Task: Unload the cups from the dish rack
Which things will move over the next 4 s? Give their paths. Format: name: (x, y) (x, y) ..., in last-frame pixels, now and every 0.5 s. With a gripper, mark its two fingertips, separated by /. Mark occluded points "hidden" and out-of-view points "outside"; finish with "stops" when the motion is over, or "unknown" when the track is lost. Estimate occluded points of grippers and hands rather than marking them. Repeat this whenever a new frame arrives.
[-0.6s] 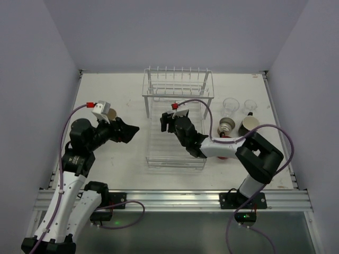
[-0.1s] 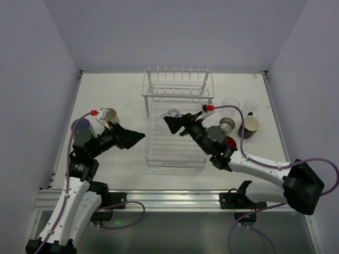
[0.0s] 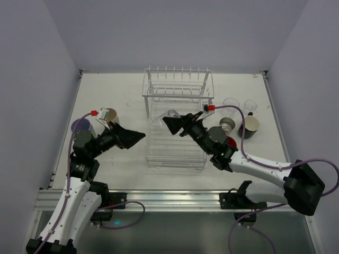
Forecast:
clear glass cup: (165, 121) (150, 125) (134, 129) (121, 133) (119, 142) (123, 146) stops
robot's left gripper: (138, 133)/(144, 134) (144, 133)/(146, 134) (142, 129)/(142, 129) (123, 137)/(123, 137) (126, 145)/(126, 146) (130, 149)/(131, 149) (122, 143)/(138, 146) (105, 109)/(126, 112) (102, 112)/(123, 116)
robot's right gripper: (164, 118)/(173, 116) (152, 127)/(157, 127) (146, 131)/(151, 130) (157, 142)/(167, 136) (178, 143)/(191, 134) (186, 143)/(200, 135) (189, 144)/(204, 136) (216, 136)/(230, 130) (232, 129)/(248, 127)

